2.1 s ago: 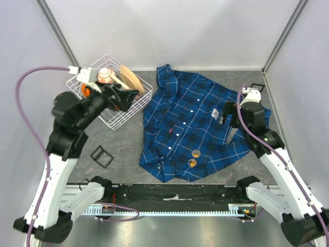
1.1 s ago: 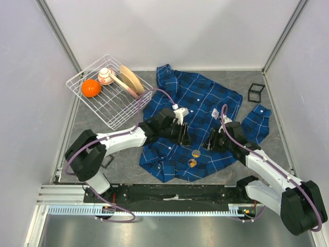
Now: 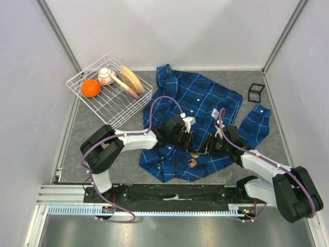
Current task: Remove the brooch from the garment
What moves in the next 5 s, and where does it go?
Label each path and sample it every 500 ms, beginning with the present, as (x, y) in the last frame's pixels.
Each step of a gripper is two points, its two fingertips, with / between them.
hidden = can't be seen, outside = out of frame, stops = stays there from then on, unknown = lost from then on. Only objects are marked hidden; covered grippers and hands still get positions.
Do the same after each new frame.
robot's left gripper: (193, 151)/(195, 152) (191, 151)/(197, 152) (192, 156)/(198, 152) (191, 155)/(197, 148) (193, 155)/(198, 148) (193, 153)/(196, 149) (193, 149)/(193, 149) (192, 145)/(193, 144) (190, 150)/(200, 144) (192, 155)/(198, 148) (191, 156)/(197, 149)

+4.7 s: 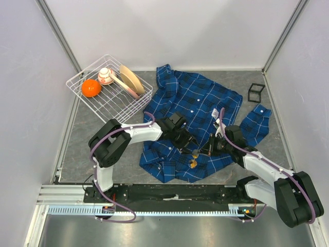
robot's left gripper: (193, 154)/(199, 147) (192, 156)/(197, 149) (194, 153)/(195, 152) (192, 149)/(192, 149) (193, 148)/(196, 147) (195, 147)/(195, 147) (192, 148)/(197, 146) (193, 148)/(196, 147) (192, 150)/(195, 149) stops

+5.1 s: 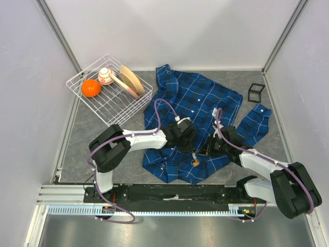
round gold brooch: (194, 155) (194, 155) (194, 155) (192, 155) (190, 155) (191, 157) (193, 158) (195, 160) (194, 154) (197, 149) (186, 128)
robot's left gripper: (194, 152)/(194, 152) (194, 152)/(194, 152) (194, 152)/(194, 152) (193, 152)/(193, 152) (191, 152)/(191, 152) (191, 154)/(191, 154) (194, 154)/(194, 154) (195, 157)/(195, 157) (194, 153)/(194, 153) (199, 144)/(199, 144) (185, 122)/(185, 122)
robot's right gripper: (197, 152)/(197, 152) (196, 153)/(196, 153) (195, 154)/(195, 154) (193, 154)/(193, 154) (191, 153)/(191, 153) (191, 154)/(191, 154) (193, 155)/(194, 155) (196, 148)/(201, 149) (212, 151)/(215, 153) (216, 148)/(221, 151) (191, 133)/(197, 129)

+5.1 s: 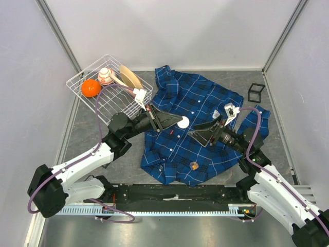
round gold brooch: (183, 122) (181, 120) (179, 118) (179, 118) (178, 118) (178, 120) (178, 123) (177, 124) (176, 125) (174, 119) (173, 128)
robot's left gripper: (182, 118)/(182, 118) (178, 114)/(178, 114) (178, 113)/(178, 113) (178, 114)/(178, 114) (177, 114)/(177, 114) (177, 116)/(177, 116) (177, 118)/(177, 118) (176, 120)/(176, 120) (174, 120)/(174, 120) (173, 114)/(173, 114) (172, 126)/(172, 126)
robot's right gripper: (189, 132)/(193, 127) (181, 131)/(183, 124) (178, 123)/(179, 120) (177, 121)/(177, 120) (176, 120)/(176, 120) (175, 122)/(175, 122) (176, 124)/(176, 124) (176, 125)/(176, 125) (181, 126)/(180, 124) (189, 123)/(199, 116) (179, 133)/(182, 127)

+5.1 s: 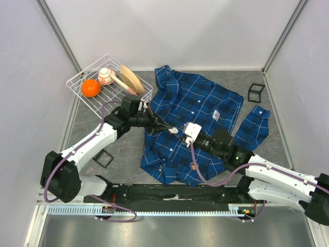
round gold brooch: (173, 130) (172, 131) (172, 130) (171, 130) (201, 114) (233, 102) (253, 96) (257, 92) (256, 92) (253, 92) (252, 93)
robot's left gripper: (172, 128)/(172, 128) (172, 128)/(172, 128) (171, 128)/(171, 128) (170, 128)/(170, 128) (160, 127)/(165, 118) (163, 120)/(168, 116) (172, 127)/(177, 124) (174, 132)/(178, 128) stops
robot's right gripper: (176, 134)/(180, 128) (175, 133)/(176, 131) (174, 132)/(175, 131) (174, 131)/(174, 131) (195, 117)/(195, 117) (240, 102)/(240, 102) (257, 95)/(257, 95) (262, 89)/(262, 89) (259, 91)/(259, 91) (257, 93)/(257, 93) (254, 94)/(254, 94)

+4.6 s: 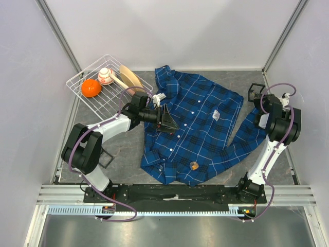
robot's left gripper: (175, 131)/(179, 128) (175, 131)/(179, 128) (175, 131)/(179, 128) (175, 132)/(179, 129) (175, 131)/(179, 128) (175, 133)/(179, 130) (181, 151)/(185, 153) (185, 166)/(187, 166) (191, 166)/(193, 166) stops
robot's right gripper: (256, 94)/(256, 94) (254, 94)/(254, 94) (255, 95)/(255, 95) (255, 95)/(255, 96) (257, 93)/(260, 98) (239, 79)/(245, 85) (197, 141)/(204, 142) (202, 163)/(204, 163) (200, 168)/(202, 169) (197, 167)/(200, 168) (197, 167)/(200, 168)

